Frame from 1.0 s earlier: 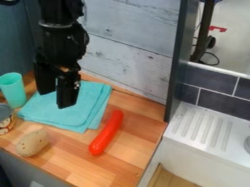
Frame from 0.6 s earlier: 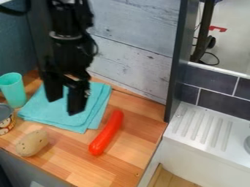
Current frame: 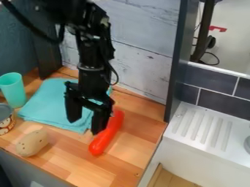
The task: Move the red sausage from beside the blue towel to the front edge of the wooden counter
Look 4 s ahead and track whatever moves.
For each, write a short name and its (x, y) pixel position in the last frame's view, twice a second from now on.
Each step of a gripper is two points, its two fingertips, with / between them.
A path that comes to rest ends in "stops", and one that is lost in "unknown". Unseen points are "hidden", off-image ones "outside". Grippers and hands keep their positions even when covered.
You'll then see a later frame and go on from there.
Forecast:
red sausage: (107, 133) (107, 133) (107, 133) (109, 133) (115, 127) (119, 148) (122, 168) (123, 177) (123, 179)
black robot gripper: (75, 119)/(98, 132) (82, 127)/(105, 139) (88, 135)/(111, 147) (92, 139)/(108, 148) (97, 135)/(112, 144) (100, 157)/(114, 162) (102, 178)/(117, 180) (100, 182)/(119, 186) (95, 173)/(121, 186)

